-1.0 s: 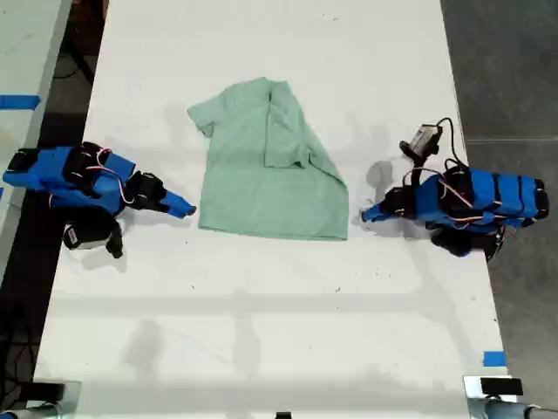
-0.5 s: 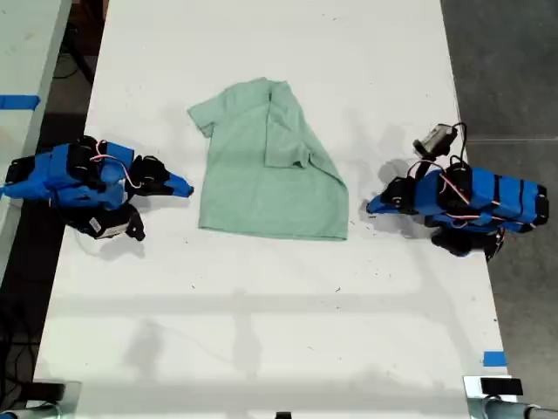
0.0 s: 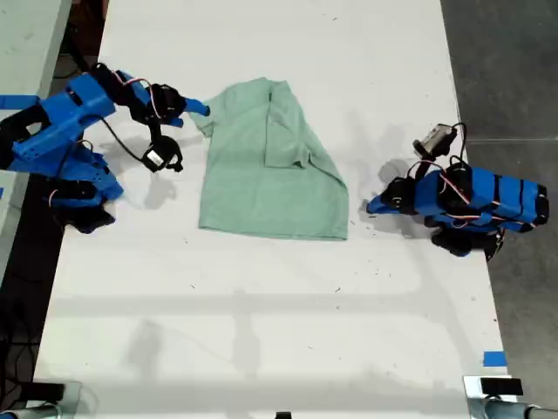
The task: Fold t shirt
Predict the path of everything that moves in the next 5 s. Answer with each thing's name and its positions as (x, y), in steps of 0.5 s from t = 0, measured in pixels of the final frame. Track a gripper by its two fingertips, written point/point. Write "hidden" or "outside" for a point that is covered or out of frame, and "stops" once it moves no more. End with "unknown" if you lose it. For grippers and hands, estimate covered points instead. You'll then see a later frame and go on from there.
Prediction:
robot's left gripper: (189, 120)/(205, 113) (187, 110)/(206, 104) (196, 105)/(197, 105) (250, 119)/(251, 118) (255, 108)/(268, 105) (197, 121)/(197, 121) (193, 185)/(193, 185) stops

